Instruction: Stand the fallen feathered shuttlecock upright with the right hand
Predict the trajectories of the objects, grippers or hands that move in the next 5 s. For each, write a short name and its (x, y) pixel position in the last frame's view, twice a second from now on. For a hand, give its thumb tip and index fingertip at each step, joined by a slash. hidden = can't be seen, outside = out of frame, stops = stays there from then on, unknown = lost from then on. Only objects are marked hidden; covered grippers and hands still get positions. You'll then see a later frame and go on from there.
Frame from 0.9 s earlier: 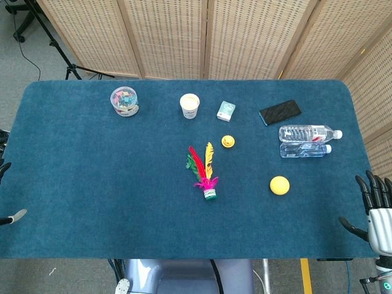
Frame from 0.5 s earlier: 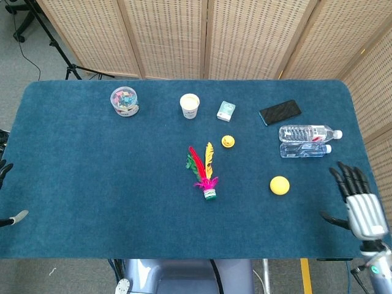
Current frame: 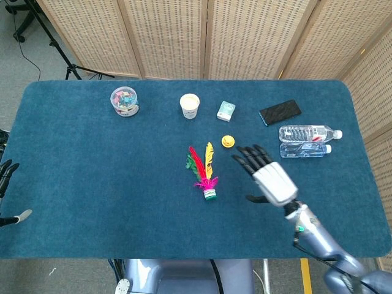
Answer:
colourful feathered shuttlecock: (204, 173) (204, 173) (204, 173) (204, 173) (219, 169) (218, 169) (217, 168) (217, 168) (219, 166) (230, 158) (241, 151)
left robot hand: (31, 211)/(19, 164) (31, 209)/(18, 162) (31, 209)/(19, 163) (32, 211)/(20, 164) (32, 212)/(20, 165) (34, 212)/(23, 165) (36, 212)/(25, 165) stops
right robot hand: (247, 197)/(232, 156) (200, 192)/(177, 160) (197, 187)/(172, 164) (198, 186)/(174, 167) (214, 181)/(197, 162) (218, 175)/(202, 147) (216, 174)/(198, 143) (207, 181)/(185, 159) (212, 182)/(190, 165) (230, 174)/(213, 158) (246, 164)/(233, 143)

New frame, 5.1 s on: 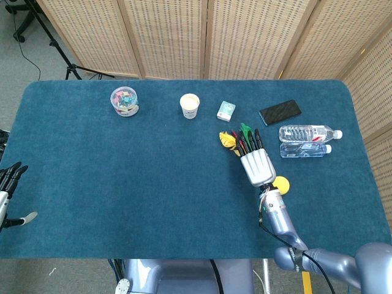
colourful feathered shuttlecock: (242, 150) (240, 151) (240, 151) (240, 151) (240, 151) (240, 150) (240, 149) (232, 152) (231, 173) (232, 181) (234, 184)
left robot hand: (37, 213)/(28, 166) (37, 213)/(28, 165) (37, 211)/(28, 164) (38, 209)/(29, 162) (39, 208)/(30, 162) (39, 209)/(31, 163) (41, 211)/(33, 164) (42, 213)/(36, 166) (43, 215)/(37, 169) stops
right robot hand: (248, 162)/(236, 139) (250, 160)/(247, 128) (247, 154)/(254, 133) (242, 146)/(248, 134) (243, 147)/(247, 136) (242, 147)/(245, 136) (243, 147)/(246, 132) (239, 155)/(242, 140) (240, 176)/(242, 158) (243, 181)/(247, 167) (252, 183)/(252, 161)

